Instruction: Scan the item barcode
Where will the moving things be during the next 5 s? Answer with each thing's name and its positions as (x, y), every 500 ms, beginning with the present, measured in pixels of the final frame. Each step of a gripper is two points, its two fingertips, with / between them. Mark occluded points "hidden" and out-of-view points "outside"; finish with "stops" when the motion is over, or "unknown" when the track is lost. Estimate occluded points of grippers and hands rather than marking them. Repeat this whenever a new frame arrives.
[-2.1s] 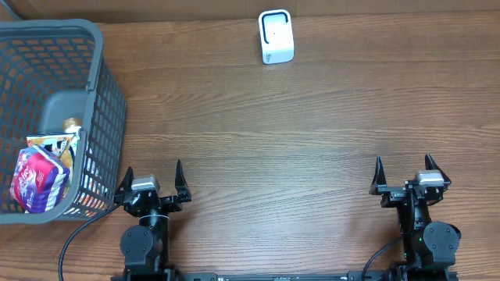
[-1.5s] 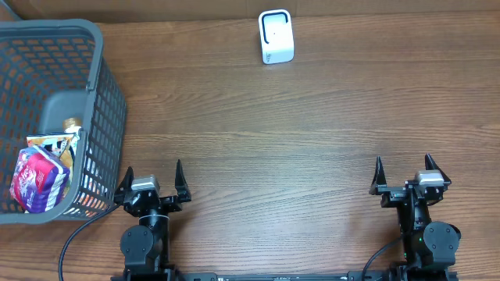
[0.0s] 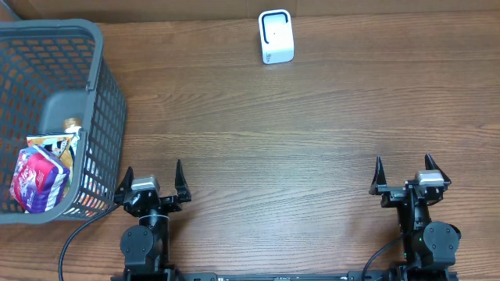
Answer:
robot's left gripper: (133, 168)/(175, 163) (133, 168)/(175, 163) (133, 168)/(175, 163) (136, 167)/(178, 163) (142, 162)/(182, 159) (139, 154)/(181, 156) (137, 153)/(180, 155) (125, 152)/(174, 155) (128, 153)/(175, 154) (118, 154)/(170, 164) (114, 123)/(169, 134)

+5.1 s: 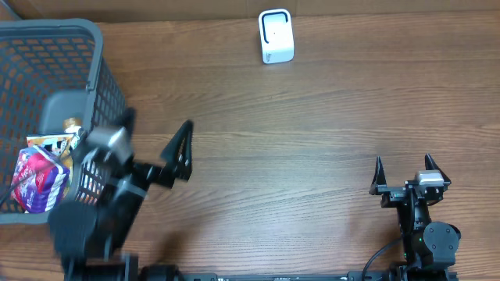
pink and purple liner pack: (39, 179) (39, 179) (39, 179) (39, 179) (39, 179) (39, 179) (39, 179) (39, 179) (39, 179) (39, 177) (19, 146)
robot's left gripper: (136, 108)/(186, 120) (161, 89)/(203, 95) (142, 100)/(186, 93) (46, 92)/(102, 67) outside outside/(13, 98) (10, 158)/(41, 123) (29, 172)/(60, 144) (26, 179)/(56, 152) (48, 173)/(49, 172) (20, 144)/(20, 143)

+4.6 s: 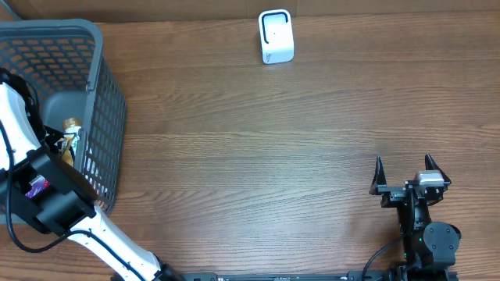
pink and purple liner pack: (39, 176) (14, 139) (62, 74) (169, 113) (248, 150) (260, 157) stops
robot's left gripper: (49, 173)/(49, 173) (1, 130)/(1, 130) (81, 78)/(81, 78) (242, 106)/(242, 106) (240, 130)/(258, 130) (188, 80)/(232, 69) outside/(35, 104) (1, 151)/(39, 114) (42, 154)/(77, 128) (43, 152)/(76, 130) (52, 159)/(82, 142)

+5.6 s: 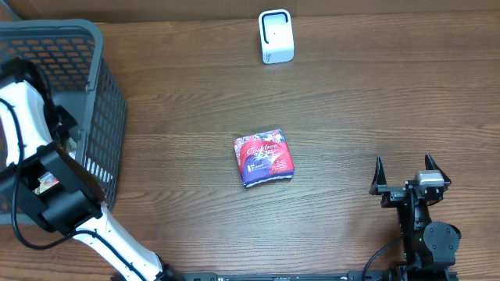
pink and purple liner pack: (264, 158) (264, 158) (264, 158) (264, 158) (264, 158) (264, 158) (264, 158) (264, 158) (269, 161) (278, 166) (280, 167)
yellow wipes packet: (52, 169) (53, 135) (92, 103) (167, 106) (208, 132) (211, 145) (210, 142) (209, 141) (220, 142) (240, 137) (244, 136)
robot's left gripper: (59, 145)/(59, 144) (44, 115)/(44, 115) (58, 83)/(58, 83) (174, 93)/(174, 93) (230, 109)/(230, 109) (222, 121)/(249, 118) (167, 46)/(189, 40) (203, 115)/(203, 115) (208, 137)/(208, 137) (240, 124)/(240, 124) (209, 49)/(217, 46)

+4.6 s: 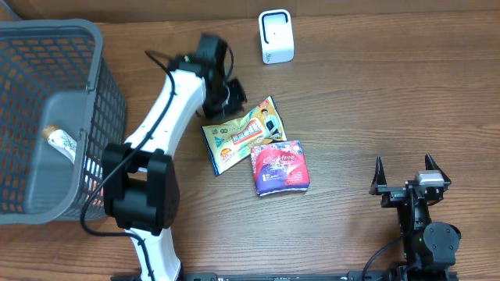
white tube with gold cap: (75, 154) (75, 154) (75, 154) (75, 154) (76, 154) (79, 152) (49, 121) (105, 53) (277, 80) (320, 112) (323, 115)
small orange packet: (95, 190) hidden (95, 190) (95, 190) (95, 190) (95, 190) (91, 192) (86, 196) stops
robot's left gripper: (241, 110)/(241, 110) (170, 44)/(198, 36) outside/(28, 66) (36, 153)/(62, 122) (66, 164)/(86, 137) (81, 155)/(82, 154) (44, 117)/(45, 116) (121, 50)/(122, 49) (281, 76)/(282, 76) (320, 109)/(321, 109) (311, 90)/(332, 89)

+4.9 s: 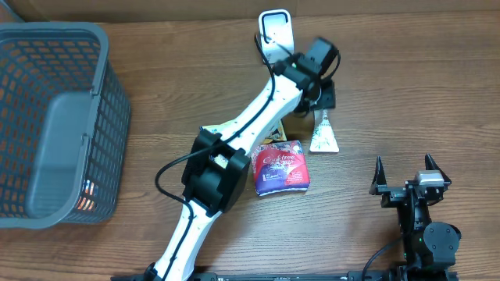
small orange packet: (86, 196) (86, 196) (86, 196) (86, 196) (84, 195) (75, 184) (60, 166) (87, 129) (174, 64) (262, 101) (298, 117)
robot's left gripper: (312, 103)/(331, 101) (193, 34)/(229, 28) outside/(8, 90) (33, 177)/(59, 142) (69, 195)/(92, 172) (78, 203)/(95, 186) (80, 187)/(81, 187) (24, 111)/(24, 111) (167, 50)/(167, 50) (303, 95)/(303, 95) (299, 107)/(309, 109)

